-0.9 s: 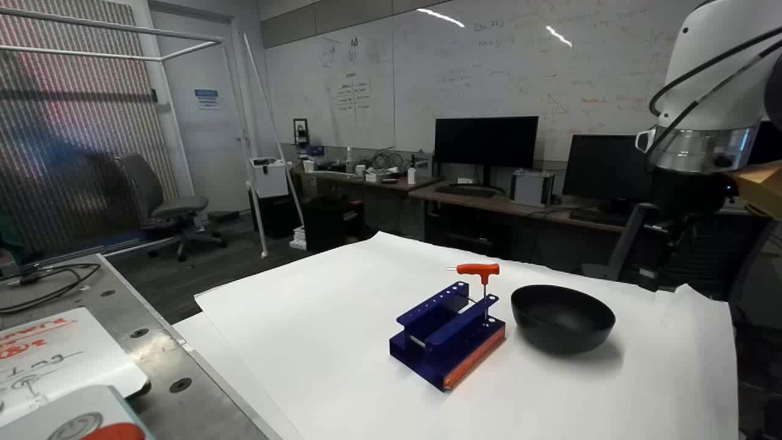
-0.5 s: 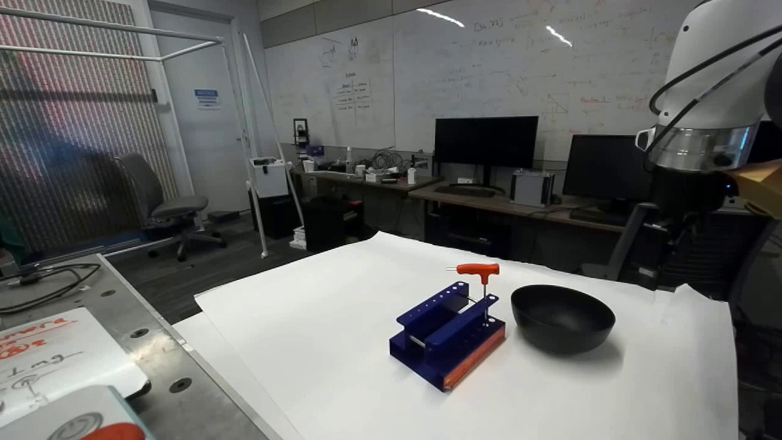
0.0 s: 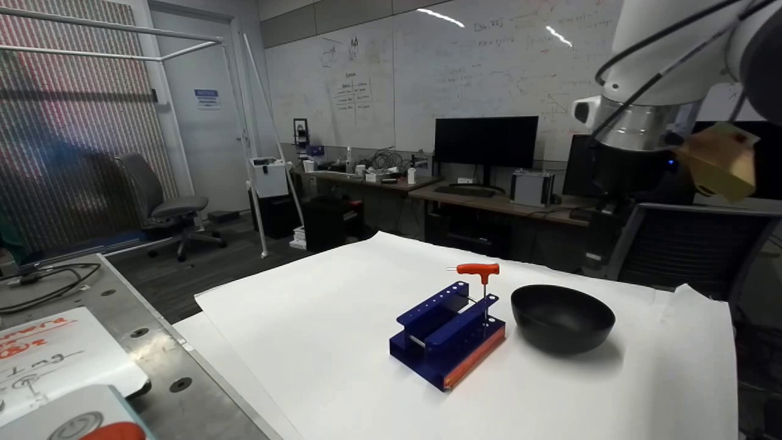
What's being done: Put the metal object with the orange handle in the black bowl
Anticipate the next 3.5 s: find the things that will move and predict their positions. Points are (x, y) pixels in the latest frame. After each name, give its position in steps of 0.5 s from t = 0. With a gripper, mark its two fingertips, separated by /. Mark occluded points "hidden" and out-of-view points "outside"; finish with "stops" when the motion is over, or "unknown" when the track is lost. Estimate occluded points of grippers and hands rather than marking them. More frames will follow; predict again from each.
orange T-handle hex key: (480, 280) (480, 280) (480, 280) (480, 280) (484, 276) (515, 269) (547, 262) (568, 258)
gripper: (607, 233)/(592, 267) (518, 235)/(506, 267) (482, 248)/(468, 276) (480, 262)/(474, 280) (484, 264)/(483, 270) (503, 211)/(500, 216) (558, 196)/(553, 203) (562, 258)/(558, 266)

